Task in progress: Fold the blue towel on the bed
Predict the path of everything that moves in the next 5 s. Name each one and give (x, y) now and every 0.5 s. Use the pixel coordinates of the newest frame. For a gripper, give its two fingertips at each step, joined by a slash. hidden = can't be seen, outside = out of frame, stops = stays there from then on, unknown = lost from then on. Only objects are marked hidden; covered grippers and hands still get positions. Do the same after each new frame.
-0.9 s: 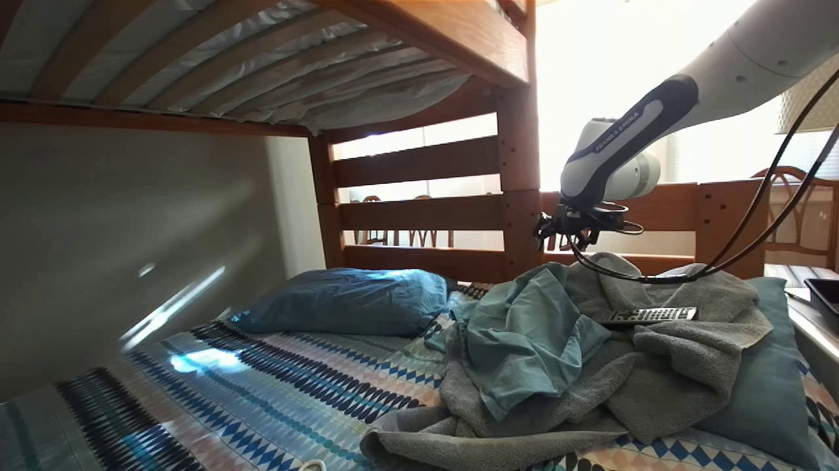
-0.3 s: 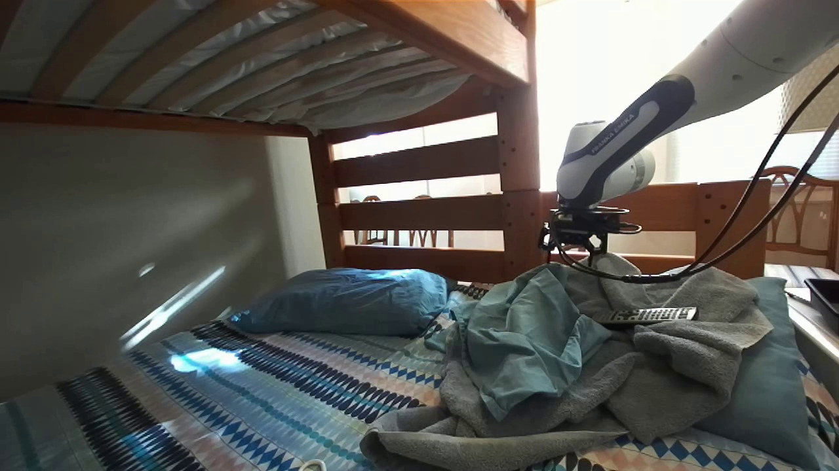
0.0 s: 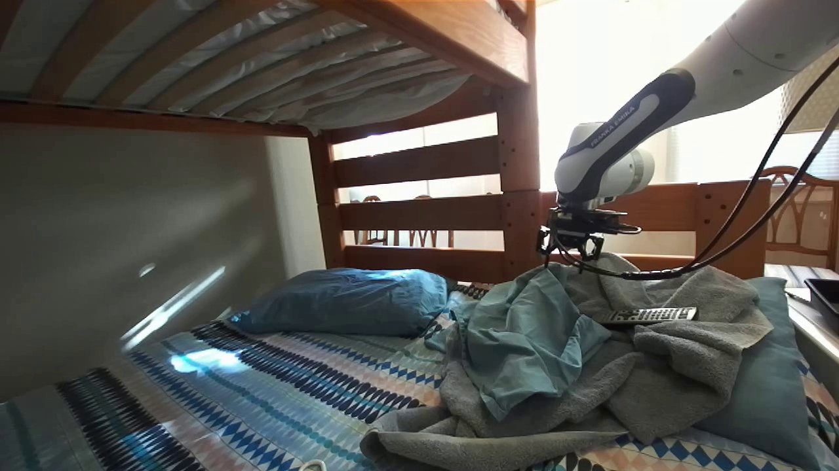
gripper: (579, 272)/(547, 267) (568, 274)/(556, 272) (551, 276)/(551, 275) (495, 272)/(495, 272) (464, 275)/(463, 274) (476, 288)/(464, 286) (538, 274)/(514, 274) (600, 305)/(571, 306) (593, 314)/(564, 312) (584, 323)/(568, 323) (582, 314)/(563, 314)

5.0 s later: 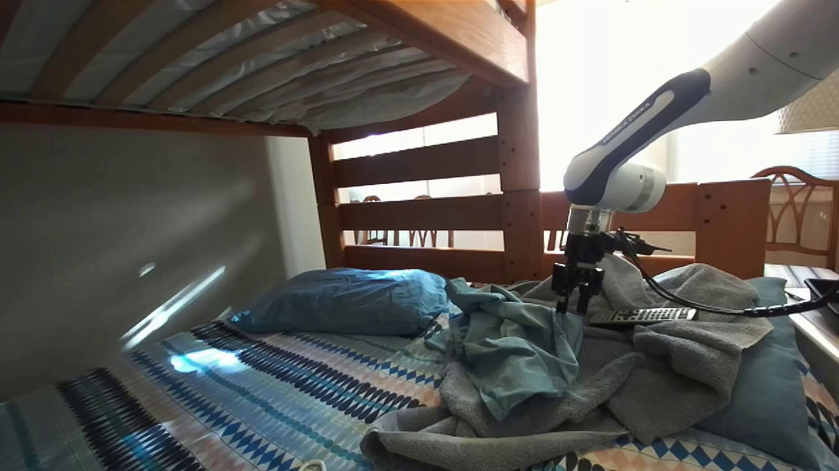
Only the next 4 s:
gripper: (582, 314)/(563, 314) (583, 309)/(557, 311) (579, 316)/(560, 317) (571, 319)/(567, 319) (569, 319)/(569, 319) (567, 320)/(567, 320) (513, 313)/(512, 313) (475, 295)/(475, 296) (466, 292)/(467, 298)

